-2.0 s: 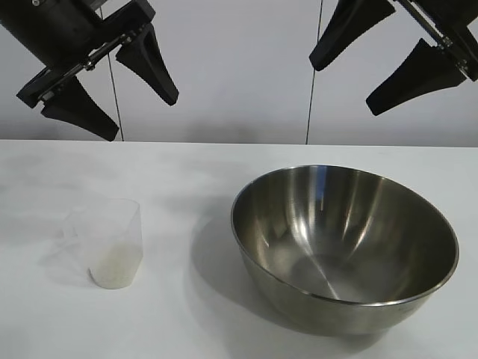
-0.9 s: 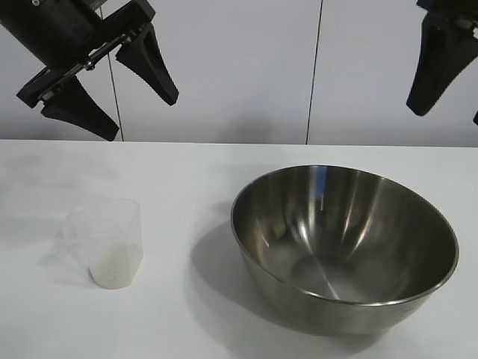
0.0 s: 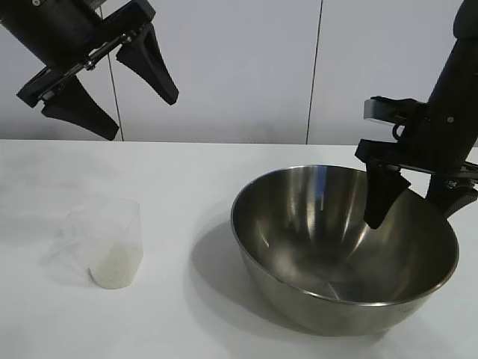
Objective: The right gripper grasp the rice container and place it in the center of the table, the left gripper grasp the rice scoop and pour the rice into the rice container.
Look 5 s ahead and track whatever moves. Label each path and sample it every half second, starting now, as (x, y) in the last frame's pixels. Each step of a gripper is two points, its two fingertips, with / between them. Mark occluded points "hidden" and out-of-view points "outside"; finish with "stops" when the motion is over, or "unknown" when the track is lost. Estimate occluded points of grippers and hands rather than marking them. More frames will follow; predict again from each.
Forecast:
steel bowl: (344, 249) (309, 227) (292, 194) (275, 218) (261, 236) stops
left gripper: (114, 136)/(174, 101) (114, 136)/(174, 101) (114, 136)/(174, 101) (114, 136)/(174, 101) (114, 136)/(174, 101) (114, 136)/(174, 101) (114, 135)/(174, 99) (114, 135)/(174, 99) (111, 137)/(172, 102) (87, 150)/(150, 124) (25, 170)/(95, 163)
right gripper: (372, 225)/(431, 228) (373, 224)/(388, 227) (357, 195)/(369, 203) (343, 214)/(355, 219) (332, 216)/(350, 221) (333, 177)/(369, 185) outside outside outside outside outside

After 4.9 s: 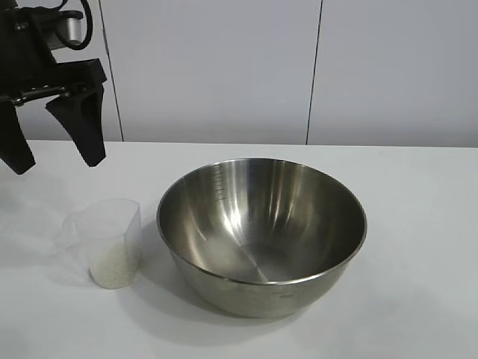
left gripper: (25, 171)/(96, 163) (26, 169)/(95, 164) (27, 168)/(97, 161) (29, 46)/(98, 34) outside outside outside outside (51, 277)/(17, 343) (70, 251)/(39, 294) (80, 251)/(58, 286)

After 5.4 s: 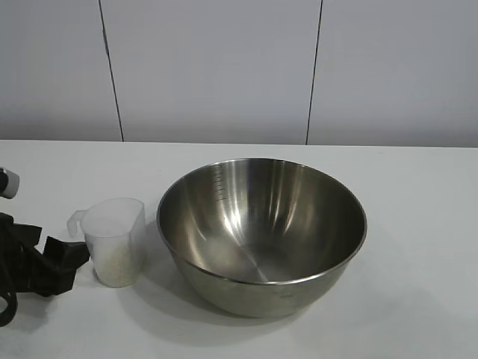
clear plastic rice scoop: (112, 241) (110, 240) (106, 239) (94, 221) (94, 164) (144, 114) (206, 111) (228, 146) (230, 159) (217, 133) (205, 109)
left gripper: (87, 251)/(72, 280) (89, 239)/(81, 267) (88, 225)/(88, 253) (75, 205)/(85, 231) (75, 145)/(80, 175) (133, 84)/(123, 131) (196, 68)/(182, 152) (221, 98)/(192, 193) (241, 107)/(179, 194) (228, 90)/(170, 173) (210, 65)/(160, 148)

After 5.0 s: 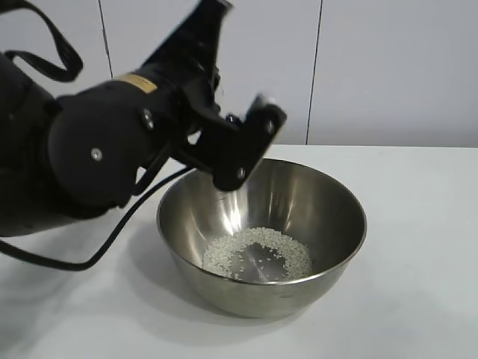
clear plastic rice scoop: (205, 109) hidden (115, 16) (110, 48) (103, 131) (91, 204) (80, 216) (79, 218) (85, 224) (92, 230) (98, 231)
left gripper: (217, 75)/(161, 153) (149, 9)/(153, 60) (121, 0)/(147, 0) (95, 25)/(117, 33) (80, 112)/(99, 127) (72, 185)/(91, 205) (62, 195)/(84, 216) (60, 195)/(82, 216) (68, 200)/(84, 221) (77, 206)/(86, 226) (61, 245)/(64, 269)

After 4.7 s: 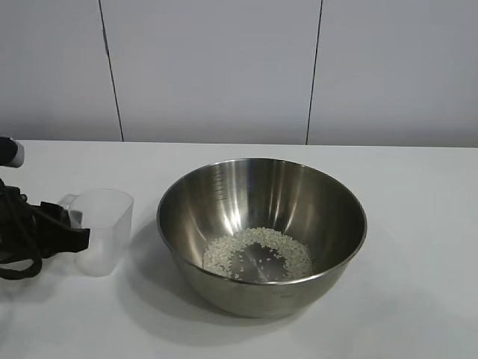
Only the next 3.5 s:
left gripper: (81, 218)/(88, 239) (46, 266)/(44, 292) (21, 239)/(13, 266) (12, 139)/(3, 158) outside outside outside outside

